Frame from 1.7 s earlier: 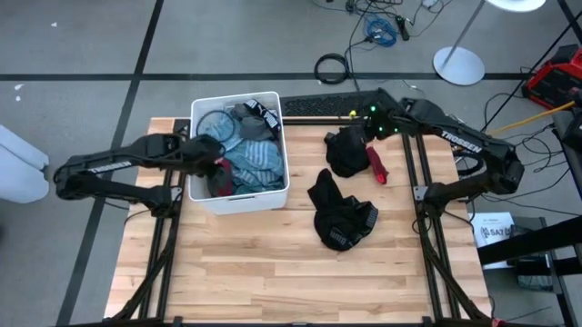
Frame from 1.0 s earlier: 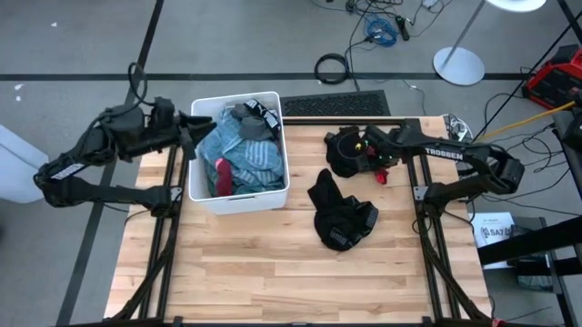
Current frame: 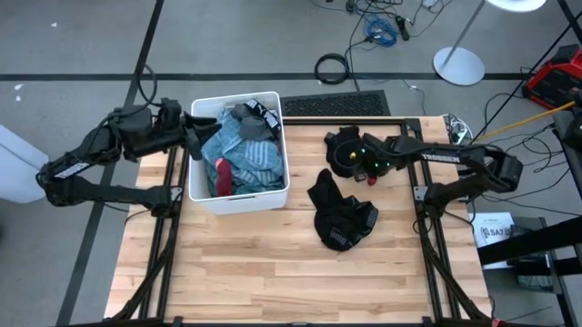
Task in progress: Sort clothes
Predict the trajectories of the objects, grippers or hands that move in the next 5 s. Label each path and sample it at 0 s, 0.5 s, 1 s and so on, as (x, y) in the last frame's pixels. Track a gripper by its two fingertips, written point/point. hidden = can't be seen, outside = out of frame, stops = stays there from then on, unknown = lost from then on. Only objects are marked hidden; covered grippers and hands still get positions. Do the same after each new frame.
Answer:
red sock: (369, 170) (346, 164) (322, 159) (301, 153) (289, 148) (277, 143) (250, 155) (222, 167) (216, 170) (210, 173) (209, 174)
robot's left gripper: (218, 119)/(223, 125) (240, 127)/(244, 132) (286, 140)/(288, 145) (302, 145)/(302, 149) (303, 147)/(303, 147) (279, 135)/(279, 135) (222, 158)/(222, 158) (213, 160)/(216, 163) (212, 157)/(220, 164) (212, 131)/(218, 137) (227, 147)/(231, 156)
robot's right gripper: (369, 174)/(369, 174) (323, 136)/(323, 136) (307, 146)/(307, 146) (306, 165)/(306, 165) (304, 157)/(304, 155) (312, 153)/(316, 144) (311, 138)/(316, 130) (313, 138)/(318, 129) (343, 148)/(356, 144) (355, 167)/(368, 162) (366, 206)/(381, 203)

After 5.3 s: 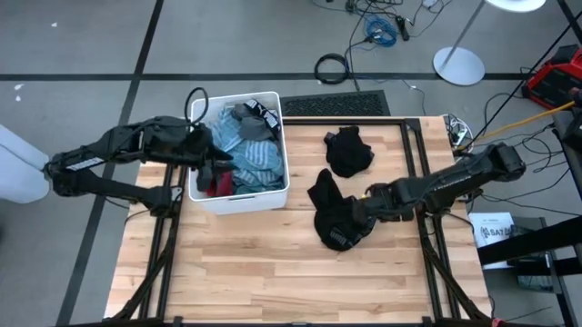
black boxer briefs: (342, 213) (342, 213) (339, 216) (337, 218) (333, 217) (328, 213) (324, 209) (321, 208) (319, 209) (321, 209) (318, 214)
robot's left gripper: (234, 158)/(236, 168) (243, 152)/(244, 161) (261, 165)/(256, 174) (292, 196)/(285, 206) (311, 197)/(305, 208) (312, 188)/(312, 201) (313, 191)/(312, 205) (319, 189)/(319, 203) (322, 192)/(322, 193) (322, 186)/(322, 186) (315, 178)/(315, 178)
robot's right gripper: (366, 219)/(380, 218) (355, 226)/(363, 227) (352, 232)/(352, 232) (353, 204)/(353, 204) (334, 184)/(334, 184) (325, 191)/(325, 191) (326, 198)/(326, 198) (325, 197)/(325, 197) (325, 196)/(325, 195) (330, 200)/(331, 187) (359, 195)/(365, 183)

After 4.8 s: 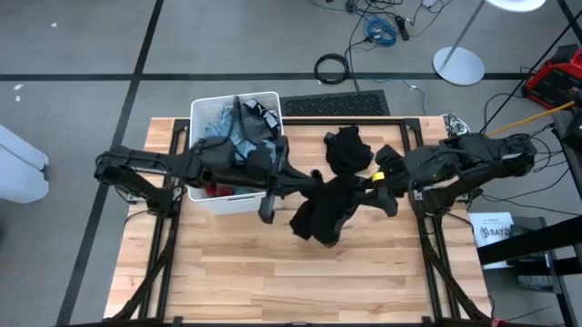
black boxer briefs: (326, 208) (307, 223) (311, 213) (313, 203) (310, 201) (307, 199) (348, 207) (363, 190) (378, 139) (397, 127) (414, 111)
robot's left gripper: (317, 182)/(317, 182) (318, 178)/(318, 178) (318, 169)/(318, 169) (318, 164)/(318, 164) (318, 165)/(318, 165) (318, 165)/(318, 166) (318, 157)/(318, 159) (311, 153)/(315, 166) (328, 167)/(327, 186) (349, 159)/(356, 177) (350, 162)/(358, 179)
robot's right gripper: (354, 202)/(358, 189) (357, 193)/(363, 181) (346, 231)/(350, 218) (334, 228)/(338, 216) (324, 222)/(329, 211) (328, 214)/(328, 214) (366, 201)/(366, 201) (390, 175)/(390, 175) (394, 103)/(394, 103) (424, 69)/(424, 69) (435, 64)/(435, 64)

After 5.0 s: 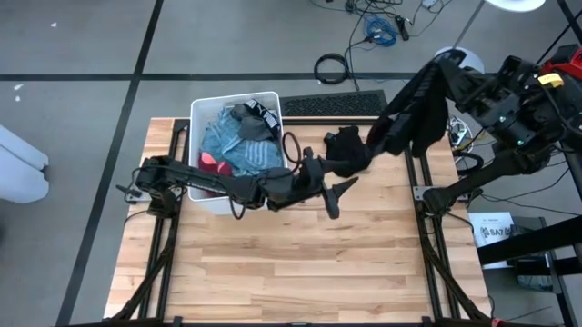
black boxer briefs: (414, 111) (396, 124) (396, 122) (398, 121) (404, 122) (399, 122) (399, 123) (397, 123) (393, 123) (387, 124) (383, 125)
robot's left gripper: (350, 162)/(358, 179) (343, 154)/(353, 167) (348, 155)/(357, 169) (346, 153)/(355, 166) (344, 155)/(354, 166) (346, 154)/(355, 166) (348, 152)/(358, 170) (348, 144)/(360, 162) (348, 141)/(359, 158) (348, 145)/(358, 159) (354, 152)/(357, 157)
robot's right gripper: (435, 64)/(435, 64) (426, 66)/(426, 66) (427, 65)/(427, 65) (427, 65)/(427, 65) (426, 65)/(426, 65) (426, 66)/(426, 65) (426, 66)/(426, 66) (425, 66)/(425, 66) (420, 67)/(420, 67) (413, 67)/(413, 67) (412, 68)/(412, 68)

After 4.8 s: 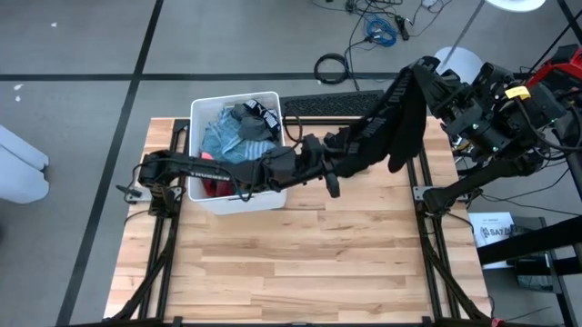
black boxer briefs: (387, 125) (379, 125) (363, 120) (348, 107) (355, 153) (344, 202) (333, 236) (334, 235) (334, 231) stops
robot's left gripper: (353, 150)/(356, 155) (355, 156)/(355, 157) (297, 108)/(297, 109) (254, 94)/(255, 94) (293, 150)/(293, 150) (319, 175)/(319, 176) (297, 252)/(297, 252) (289, 238)/(289, 238) (286, 227)/(292, 236) (303, 206)/(306, 218) (292, 157)/(297, 169)
robot's right gripper: (412, 68)/(412, 68) (417, 67)/(417, 67) (431, 71)/(431, 71) (433, 65)/(433, 65) (403, 119)/(403, 119) (381, 164)/(381, 164) (368, 240)/(368, 240) (367, 214)/(367, 214) (370, 212)/(372, 212) (357, 210)/(368, 210) (357, 221)/(370, 222)

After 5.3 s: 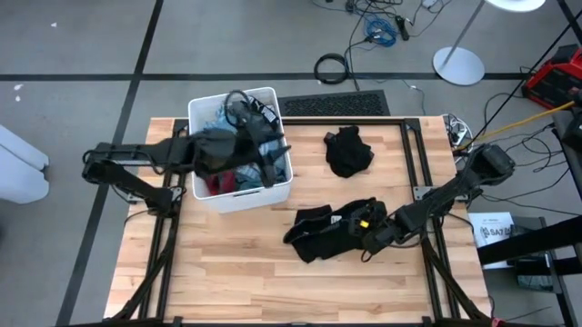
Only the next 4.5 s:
black boxer briefs: (333, 230) (335, 229) (338, 228) (331, 233) (331, 233) (331, 233) (331, 233) (334, 235) (323, 211) (292, 152)
robot's left gripper: (285, 136)/(291, 148) (280, 131)/(286, 142) (280, 131)/(286, 143) (279, 133)/(285, 145) (279, 132)/(285, 144) (279, 130)/(285, 142) (279, 130)/(285, 142) (279, 130)/(285, 142) (261, 116)/(268, 128) (227, 111)/(234, 122)
robot's right gripper: (352, 227)/(362, 228) (364, 218)/(365, 218) (352, 209)/(352, 209) (323, 231)/(324, 231) (316, 238)/(326, 232) (317, 217)/(330, 212) (330, 225)/(344, 219) (336, 237)/(348, 229) (338, 221)/(339, 221) (301, 150)/(301, 150)

